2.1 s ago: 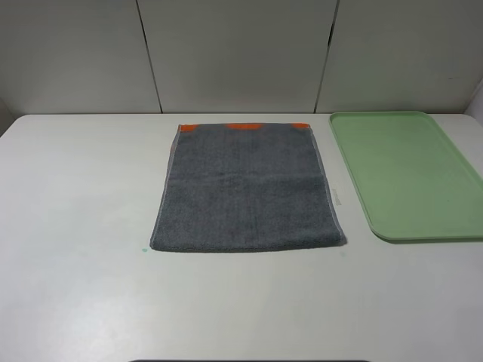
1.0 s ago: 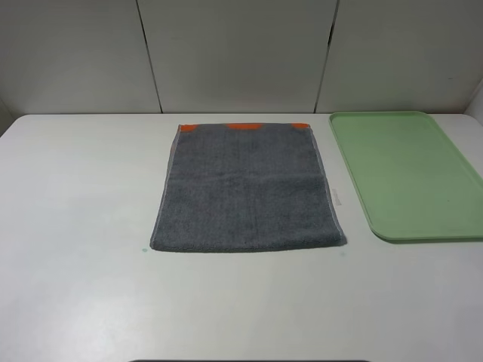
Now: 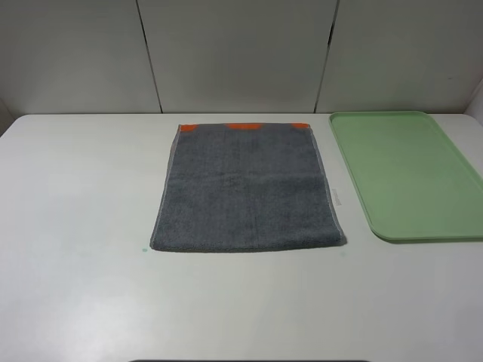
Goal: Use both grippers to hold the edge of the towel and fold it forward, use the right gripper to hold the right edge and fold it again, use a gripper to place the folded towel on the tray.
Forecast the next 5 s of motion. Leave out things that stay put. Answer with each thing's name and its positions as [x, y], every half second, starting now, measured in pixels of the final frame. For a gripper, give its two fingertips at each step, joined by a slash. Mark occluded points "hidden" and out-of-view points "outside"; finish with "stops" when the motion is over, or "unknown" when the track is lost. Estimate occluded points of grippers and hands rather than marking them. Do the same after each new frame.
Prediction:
left gripper: outside outside [63, 195]/[25, 139] [86, 202]/[60, 146] [94, 215]/[69, 163] [101, 246]/[88, 192] [105, 256]/[95, 201] [108, 251]/[97, 198] [109, 250]/[98, 198] [111, 251]/[100, 198] [121, 255]/[112, 203]
right gripper: outside outside [388, 147]/[426, 113] [321, 201]/[349, 160] [310, 209]/[329, 165] [324, 217]/[331, 173] [327, 232]/[327, 188] [328, 242]/[324, 199] [327, 256]/[321, 213] [324, 261]/[318, 217] [321, 262]/[316, 218]

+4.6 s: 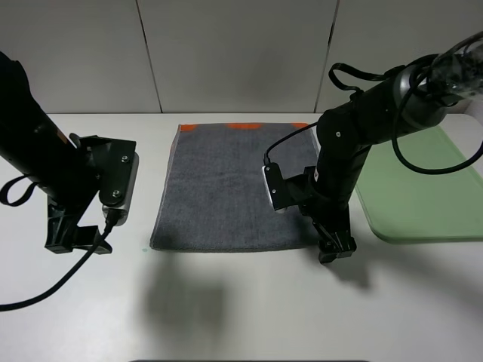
gray towel with orange pattern: [246, 189] [246, 189] [246, 189] [246, 189] [246, 189] [242, 192] [241, 194] [241, 196] [241, 196] [238, 196] [232, 201]
left gripper: [112, 251]/[100, 198] [125, 257]/[116, 205] [145, 263]/[139, 213] [169, 268]/[166, 220] [177, 270]/[175, 224] [177, 257]/[176, 239] [178, 251]/[177, 243] [178, 248]/[178, 244] [177, 247]/[177, 243] [171, 241]/[171, 235] [155, 241]/[155, 236]
right gripper: [323, 262]/[317, 218] [321, 262]/[316, 218] [319, 262]/[315, 218] [317, 262]/[314, 218] [316, 262]/[313, 218] [311, 255]/[309, 228] [306, 248]/[304, 233] [300, 241]/[300, 236] [300, 240]/[300, 235] [305, 234]/[305, 229] [311, 241]/[311, 235]

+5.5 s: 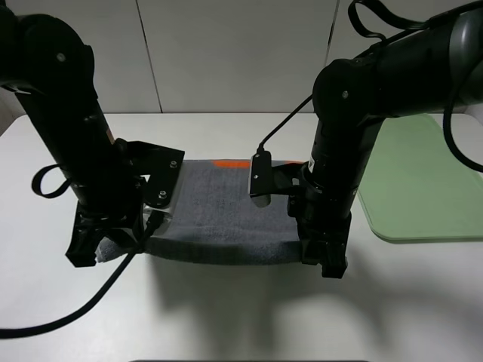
gray towel with orange pattern: [224, 213] [220, 212] [223, 207] [225, 204] [228, 203] [224, 196] [225, 190] [227, 186] [228, 191] stops
left gripper: [131, 246]/[132, 240] [125, 237]/[126, 231] [134, 212]/[135, 206] [142, 195]/[142, 189] [150, 197]/[151, 192] [146, 178]/[147, 173] [153, 168]/[154, 163] [158, 165]/[159, 161] [164, 173]/[154, 153] [163, 176]/[151, 145] [148, 165]/[127, 132]
right gripper: [306, 261]/[306, 255] [306, 247]/[306, 241] [301, 208]/[301, 202] [299, 192]/[299, 187] [298, 182]/[299, 177] [287, 168]/[289, 164] [284, 161]/[286, 157] [283, 155]/[286, 152] [279, 161]/[296, 142] [280, 164]/[305, 137] [288, 167]/[320, 138]

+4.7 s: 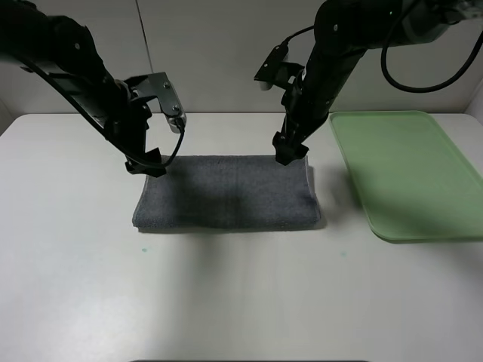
left gripper: [162, 176]/[149, 142] [137, 156]/[110, 125] [91, 136]/[30, 113] outside outside outside outside outside outside outside outside
right gripper: [281, 164]/[308, 137] [294, 169]/[330, 139] [302, 173]/[348, 149] [307, 164]/[357, 142] [313, 176]/[365, 152] [314, 176]/[367, 152] [306, 163]/[361, 144] [288, 166]/[341, 152] [280, 172]/[332, 163] [279, 176]/[329, 172] [281, 186]/[329, 184]

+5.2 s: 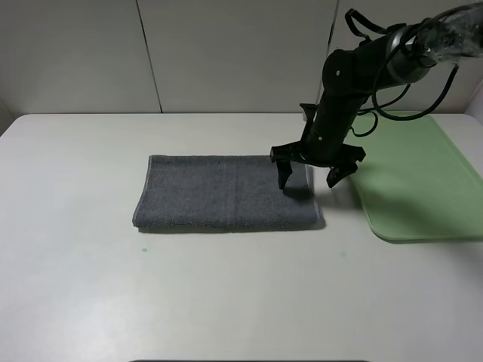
gray towel with orange pattern: [228, 193] [228, 193] [229, 193] [236, 193] [240, 192] [263, 189] [297, 184] [315, 181] [305, 186] [295, 189] [286, 191]
right gripper: [281, 189]/[330, 188] [281, 196]/[327, 195] [286, 196]/[321, 195] [297, 197]/[303, 196] [301, 189]/[306, 188] [320, 174]/[325, 173] [351, 158]/[355, 156] [362, 149]/[367, 148] [336, 155]/[341, 153] [315, 156]/[320, 155] [299, 157]/[304, 156]

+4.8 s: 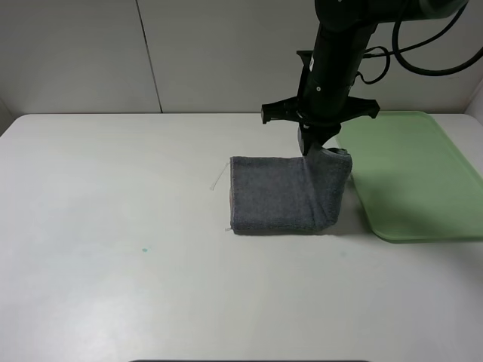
gray towel with orange pattern: [289, 190] [281, 192] [275, 194] stops
right gripper: [305, 156]/[309, 155] [288, 160]/[293, 158] [274, 162]/[280, 160] [266, 162]/[272, 159] [261, 162]/[267, 160] [228, 157]/[277, 162] [227, 162]/[283, 162] [257, 168]/[309, 157] [284, 174]/[333, 158] [285, 190]/[329, 173] [278, 195]/[321, 181]

